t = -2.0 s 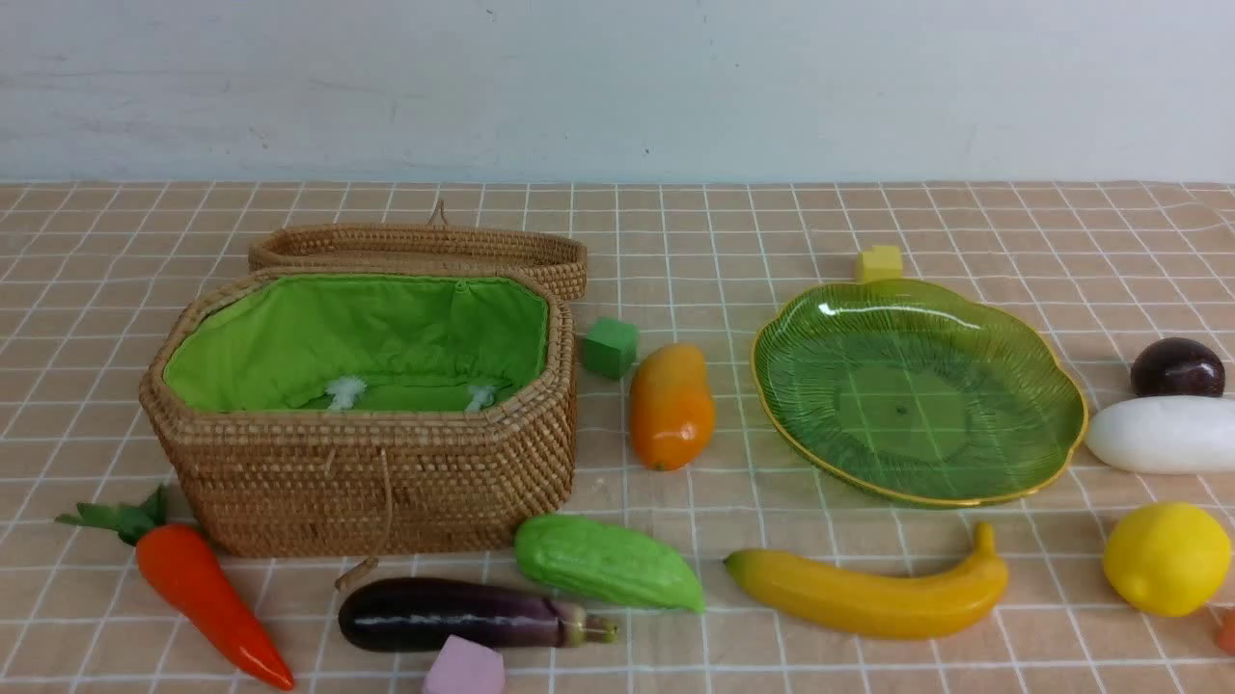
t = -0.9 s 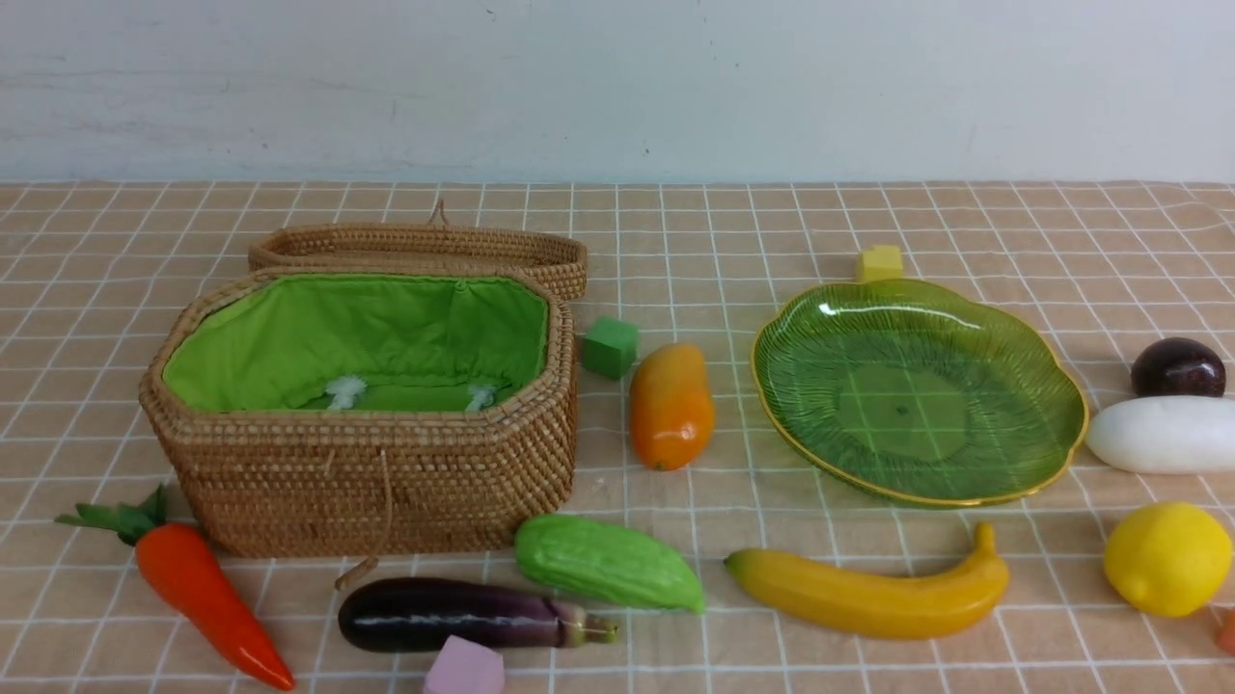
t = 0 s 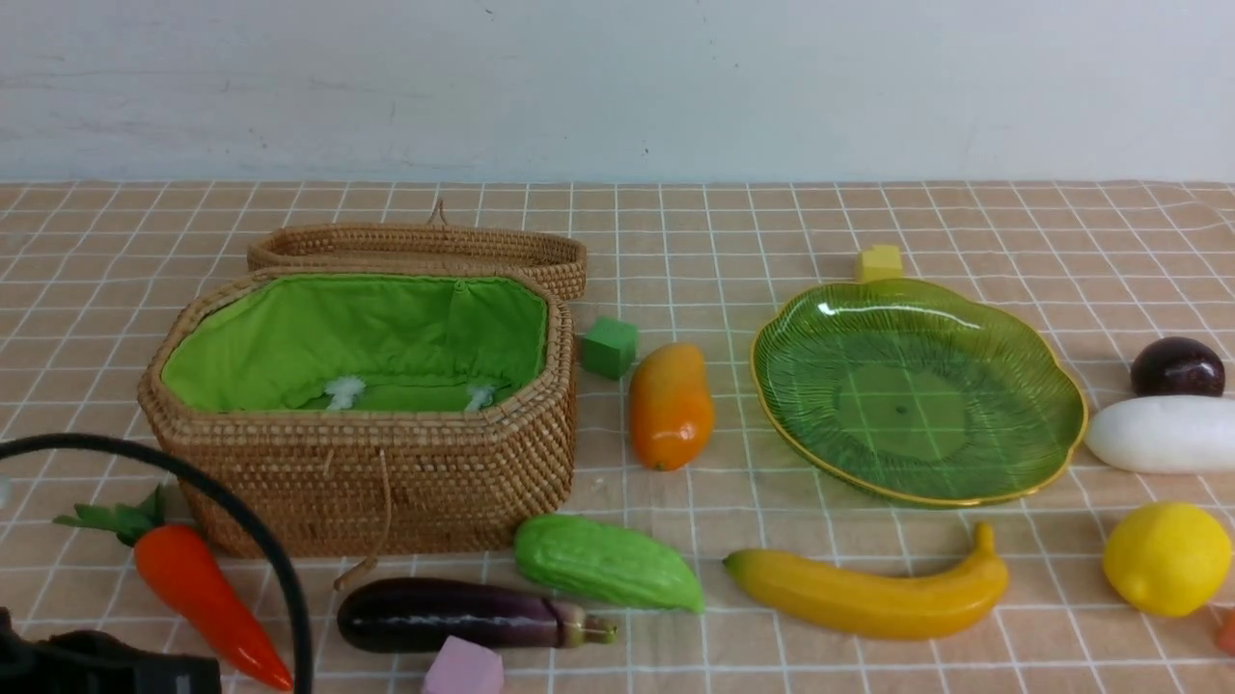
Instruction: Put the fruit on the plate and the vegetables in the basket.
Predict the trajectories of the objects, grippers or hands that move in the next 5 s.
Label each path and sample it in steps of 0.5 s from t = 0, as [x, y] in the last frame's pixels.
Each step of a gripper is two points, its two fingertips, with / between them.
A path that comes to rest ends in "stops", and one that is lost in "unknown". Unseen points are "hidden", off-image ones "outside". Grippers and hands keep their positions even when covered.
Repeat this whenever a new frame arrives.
orange carrot with green leaves: [199, 588] [199, 588] [199, 588] [198, 588] [164, 554] [19, 395] [338, 302] [382, 311] [398, 374] [407, 413] [407, 413]
robot's left gripper: [197, 687]/[197, 687] outside [212, 662]/[238, 653] [187, 633]/[278, 592] [193, 653]/[235, 631] outside/[58, 467] [286, 320]/[296, 364] [249, 209]/[304, 306] [426, 599]/[443, 632] [540, 607]/[557, 685] [515, 568]/[534, 643]

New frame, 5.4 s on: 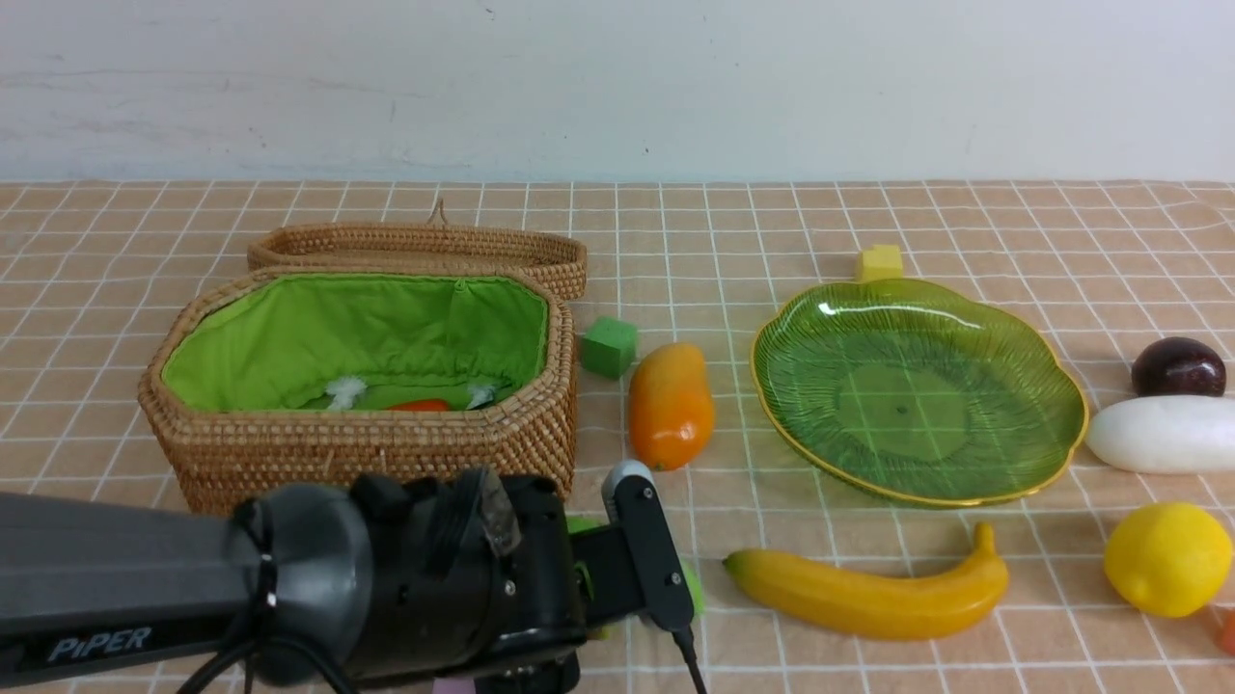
purple eggplant: [471, 615] hidden hidden [436, 395] hidden hidden hidden hidden hidden hidden hidden
green gourd: [608, 563] [608, 563] [608, 563] [608, 563] [608, 563] [608, 563] [557, 506] [493, 435] [428, 364] [434, 359] hidden
robot's left gripper: [511, 591]/[527, 656] [514, 535]/[531, 589] [404, 268]/[427, 328] [370, 214]/[414, 315] [589, 443]/[602, 465] [661, 546]/[669, 620] [652, 557]/[657, 611] [631, 316]/[645, 389] [406, 196]/[462, 286] [693, 353]/[733, 375] [651, 361]/[727, 401]

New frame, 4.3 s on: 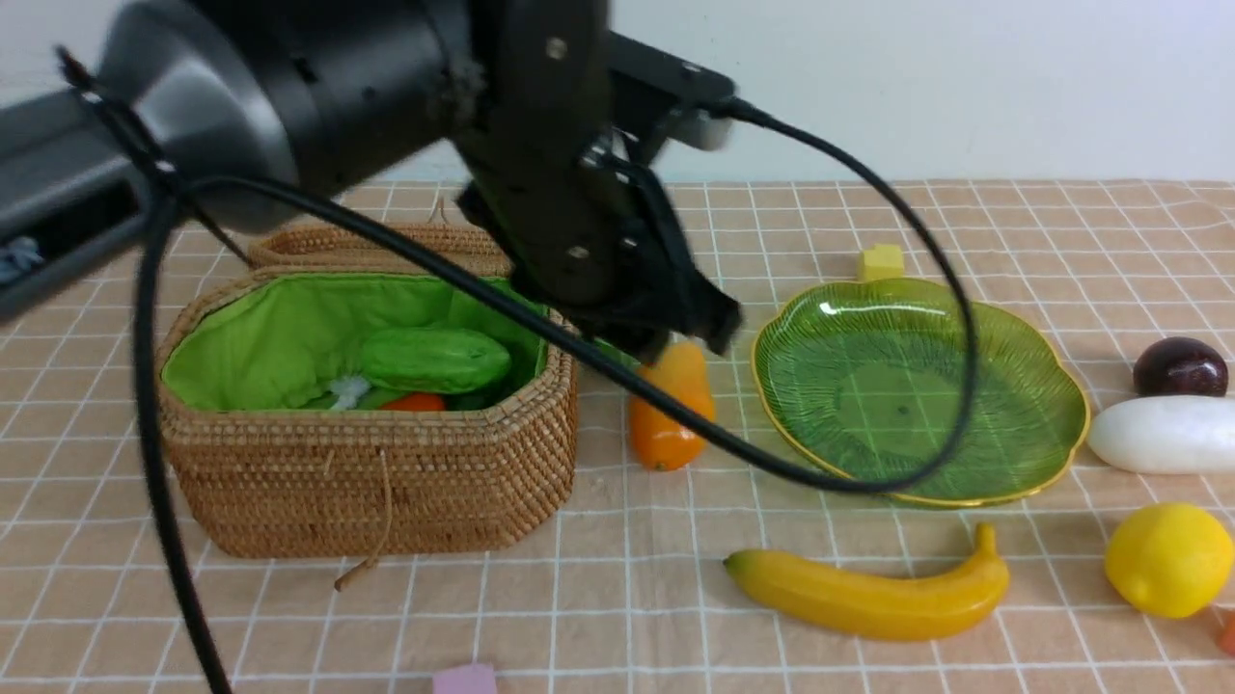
orange mango: [671, 407] [671, 407] [675, 398] [679, 389] [699, 379] [919, 365] [926, 406] [953, 425] [938, 411] stops
yellow banana: [872, 592] [872, 592] [872, 592] [872, 592] [872, 592] [872, 592] [872, 592] [872, 592] [872, 592] [872, 592] [861, 507]
robot's left gripper: [596, 314]/[647, 342] [653, 334]/[728, 373] [648, 376]/[719, 416] [646, 382]/[713, 423] [652, 341]/[723, 377] [883, 340]/[958, 381] [880, 287]/[975, 328] [733, 38]/[733, 38] [210, 556]/[210, 556] outside outside
robot's right gripper: outside outside outside outside outside outside outside outside [938, 588]/[962, 550] [866, 653]/[869, 570] [864, 644]/[869, 596]

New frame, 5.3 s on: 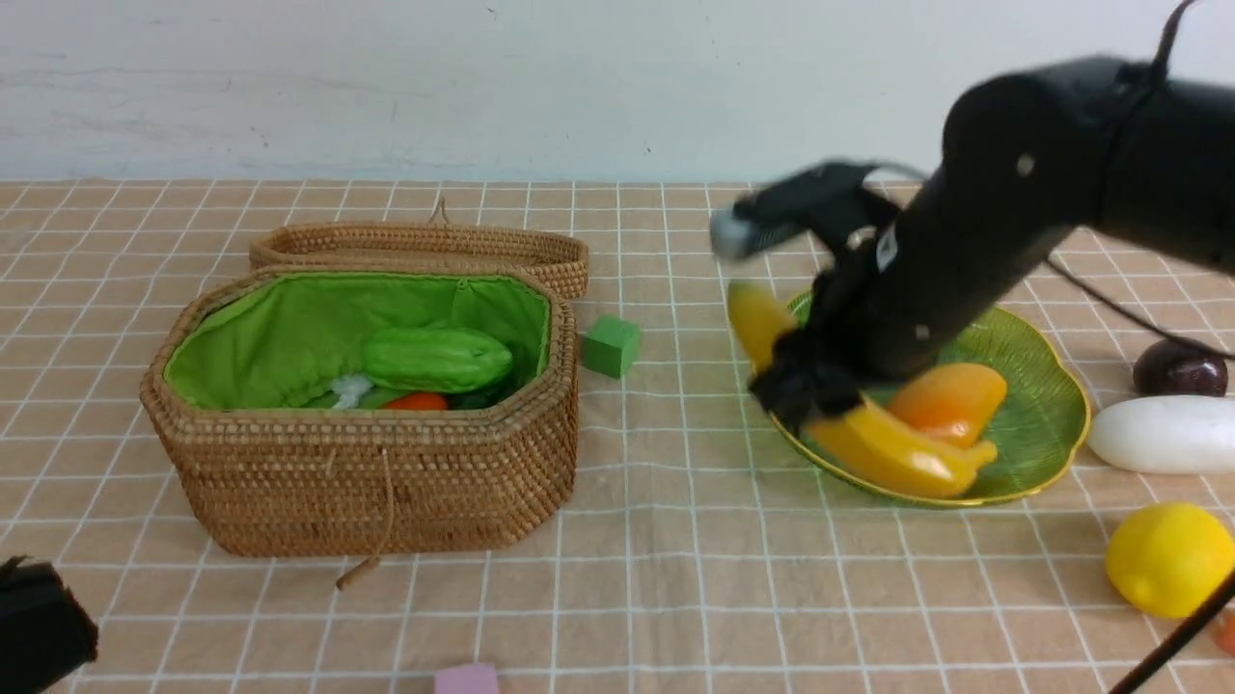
orange mango: [940, 413] [946, 417] [953, 422] [955, 424] stops
yellow banana: [847, 411] [847, 387] [847, 362] [845, 360] [843, 364] [843, 364] [843, 364] [842, 366] stops
yellow lemon: [1167, 559] [1167, 559] [1167, 559] [1167, 559] [1167, 559] [1169, 545] [1143, 403] [1004, 333] [961, 361] stops
robot's left gripper: [63, 619]/[63, 619] [96, 635]/[96, 635] [97, 637]/[97, 637] [98, 640]/[98, 640] [112, 692]/[113, 692] outside [118, 678]/[118, 678] [115, 668]/[116, 670] [115, 668]/[116, 670] outside [115, 678]/[115, 680]
robot's right gripper: [789, 448]/[826, 421] [820, 260]/[853, 287] [810, 259]/[876, 312] [1120, 274]/[1139, 274] [1186, 530]/outside [1116, 529]/[1215, 579] [1087, 339]/[1181, 378] [967, 297]/[1050, 322] [1093, 302]/[1170, 279] [1202, 420]/[1230, 341] [1135, 495]/[1144, 419]

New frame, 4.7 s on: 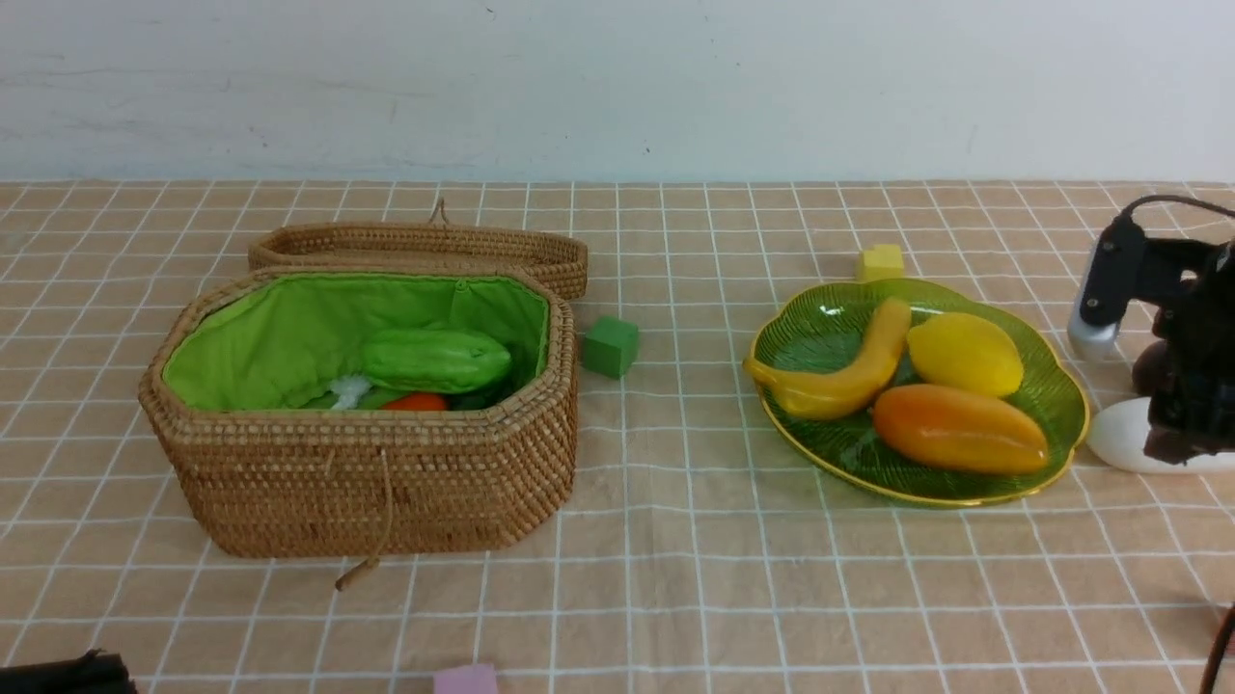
white radish with green leaves: [1181, 436] [1203, 460] [1212, 467] [1208, 470] [1200, 488] [1196, 495] [1196, 498] [1110, 467] [686, 332] [349, 237] [356, 305]
robot's left gripper: outside [114, 676]/[115, 678] [112, 667]/[113, 670] [111, 663]/[113, 666] [110, 655]/[112, 661] [110, 656]/[112, 662] [109, 651]/[111, 658] [105, 632]/[107, 639] outside outside outside
robot's right gripper: [1166, 452]/[1183, 370] [1130, 500]/[1140, 438] [1131, 482]/[1143, 441] [1123, 446]/[1146, 409] [1099, 453]/[1134, 425] [1110, 431]/[1192, 392] [1171, 539]/outside [1188, 524]/outside [750, 214]/[818, 183] [324, 291]/[373, 221] [520, 185]/[579, 111]

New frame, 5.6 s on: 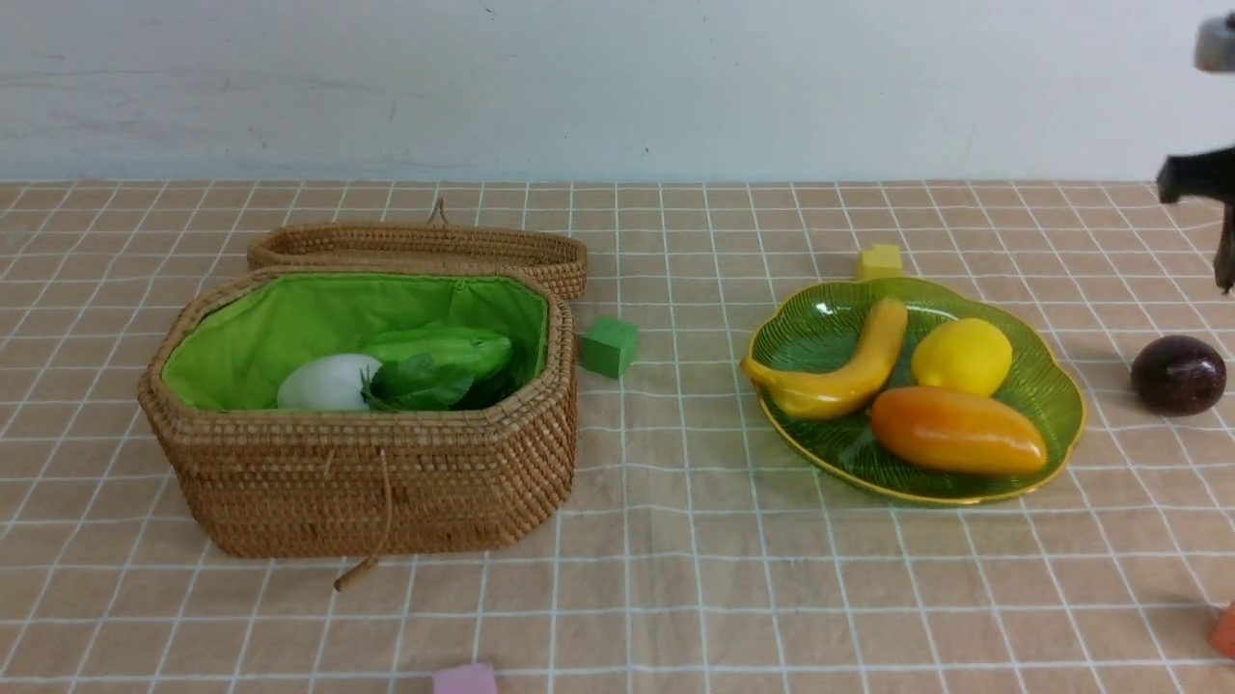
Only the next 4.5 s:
dark purple round fruit: [1177, 374] [1177, 374] [1177, 374] [1160, 358] [1080, 315] [1025, 396] stops
robot's left gripper: outside [13, 469]/[16, 472] [25, 485]/[28, 488] [28, 490]/[31, 493] [28, 489]/[31, 493] [29, 491]/[32, 494] outside [29, 649]/[34, 653] [62, 692]/outside outside
robot's right gripper: [1219, 266]/outside [1170, 340]/outside [1139, 383]/[1224, 409] [1127, 382]/[1205, 405] [1020, 321]/[1098, 334] [1003, 364]/[1092, 380] [1202, 274]/outside outside outside outside

